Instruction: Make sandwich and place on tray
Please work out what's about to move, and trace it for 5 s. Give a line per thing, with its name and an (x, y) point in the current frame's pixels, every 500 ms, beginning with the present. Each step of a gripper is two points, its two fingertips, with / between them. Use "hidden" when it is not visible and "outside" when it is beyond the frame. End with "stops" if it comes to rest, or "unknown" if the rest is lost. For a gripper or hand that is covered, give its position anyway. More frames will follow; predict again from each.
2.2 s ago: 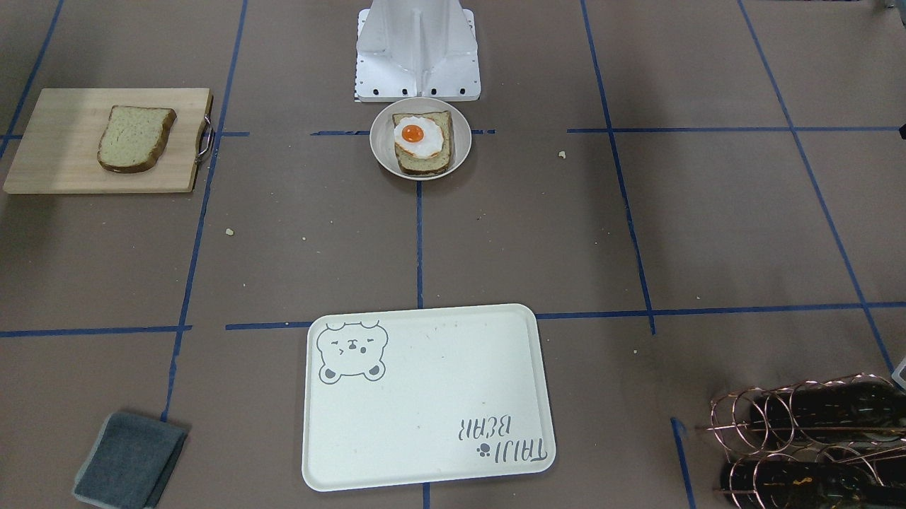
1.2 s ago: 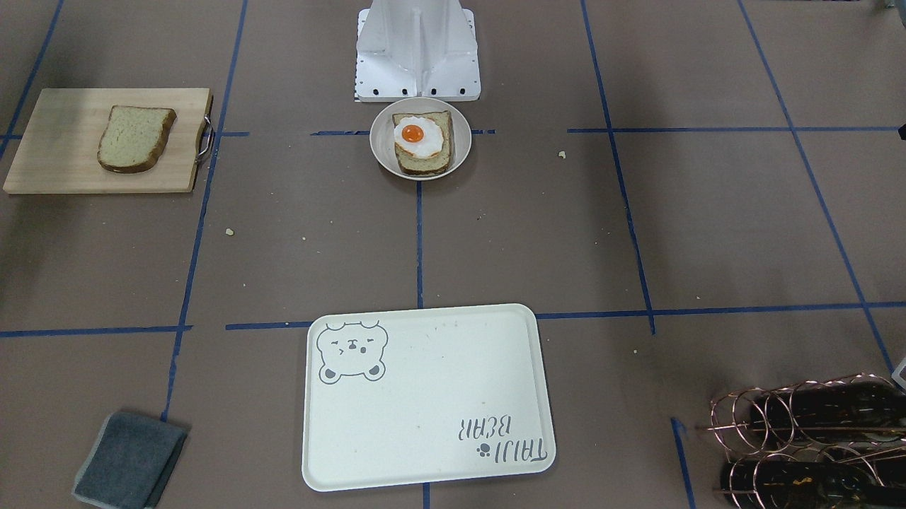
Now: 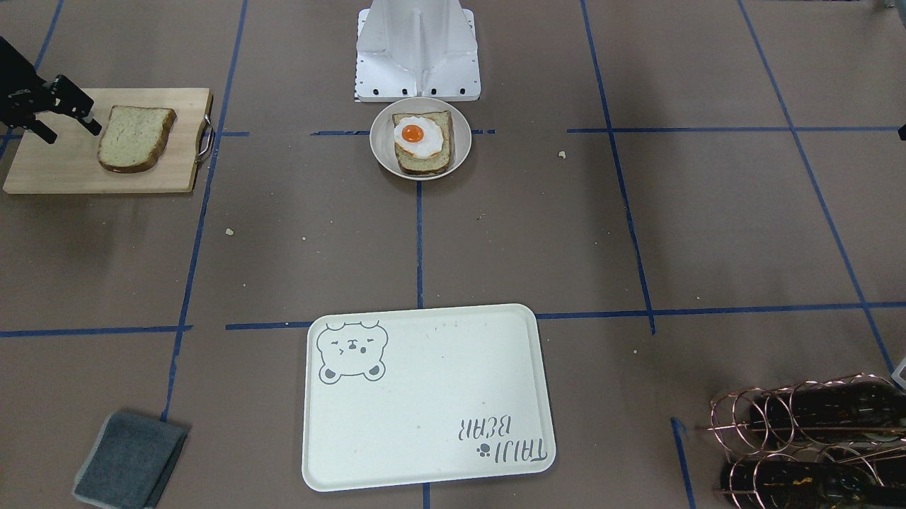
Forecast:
plain bread slice: (136, 139) (136, 139) (136, 139) (136, 139) (136, 139) (151, 128) (185, 114) (253, 109) (324, 113) (395, 117) (416, 120)
robot's right gripper: (96, 133)/(54, 140) (115, 139)/(80, 145) (110, 139)/(81, 145) (114, 139)/(89, 144) (116, 139)/(98, 143) (115, 137)/(111, 138) (153, 113)/(150, 114) (231, 113)/(230, 114) (326, 119)/(324, 120) (384, 118)/(382, 119) (386, 124)/(384, 125)

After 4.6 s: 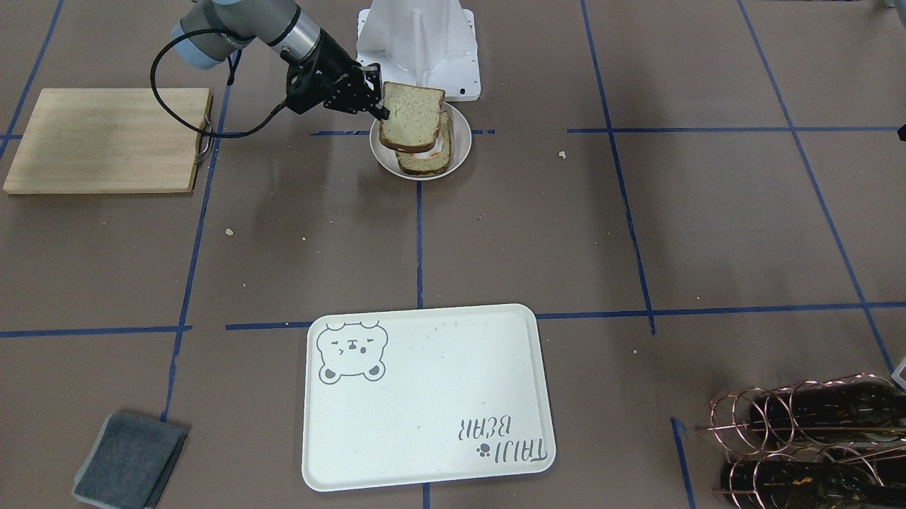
plain bread slice: (411, 117) (418, 121) (425, 124) stops
robot's left gripper: outside/(902, 138) outside/(902, 138) outside/(902, 138) outside/(902, 138) outside/(894, 138) outside/(872, 148) outside/(862, 157) (732, 166)/(687, 124) (570, 152)/(530, 125) (489, 149)/(465, 139) (475, 152)/(456, 145)
robot's right gripper: (385, 120)/(384, 121) (388, 125)/(386, 126) (399, 127)/(397, 128) (399, 134)/(377, 141) (341, 157)/(293, 160) (170, 193)/(108, 200) outside outside outside stops

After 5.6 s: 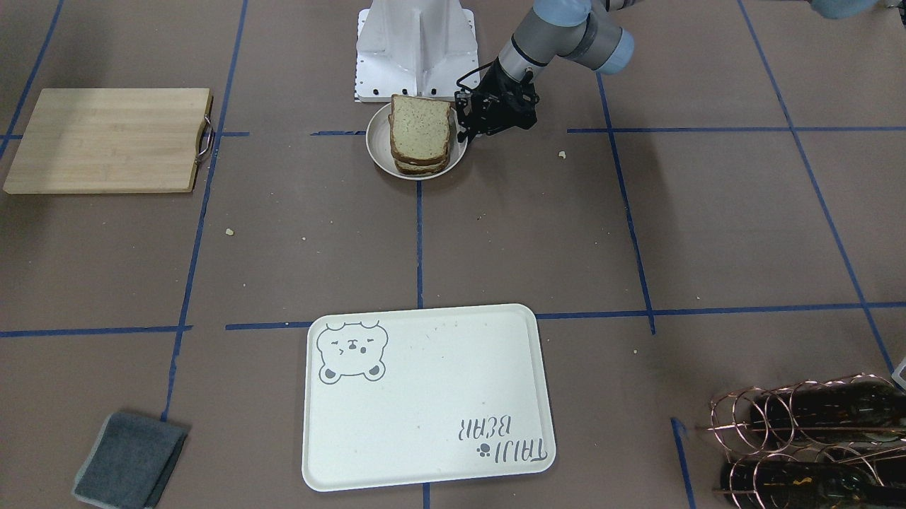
plain bread slice: (420, 130) (414, 179) (407, 227) (402, 283) (419, 367) (438, 383) stops
round white plate: (416, 140) (407, 191) (399, 241) (393, 299) (409, 385) (429, 402) stops
bread slice with egg topping: (418, 143) (410, 194) (402, 245) (397, 303) (413, 388) (430, 403) stops
robot's left gripper: (465, 144)/(457, 141) (459, 141)/(457, 140) (461, 182)/(459, 181) (455, 301)/(453, 300) (477, 386)/(474, 385) (499, 395)/(482, 391) (578, 368)/(523, 348) (725, 286)/(663, 259) (892, 221)/(829, 198) outside outside

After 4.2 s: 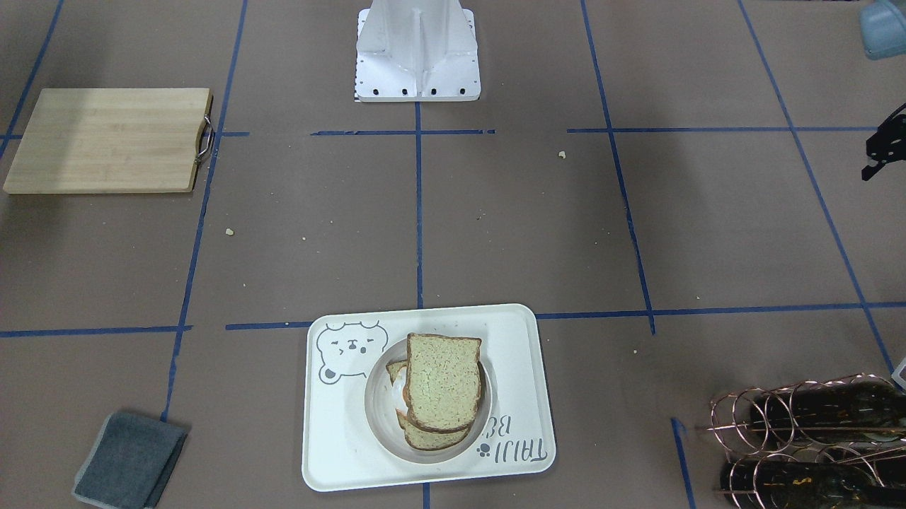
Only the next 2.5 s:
robot's left gripper: outside/(865, 179) outside stops

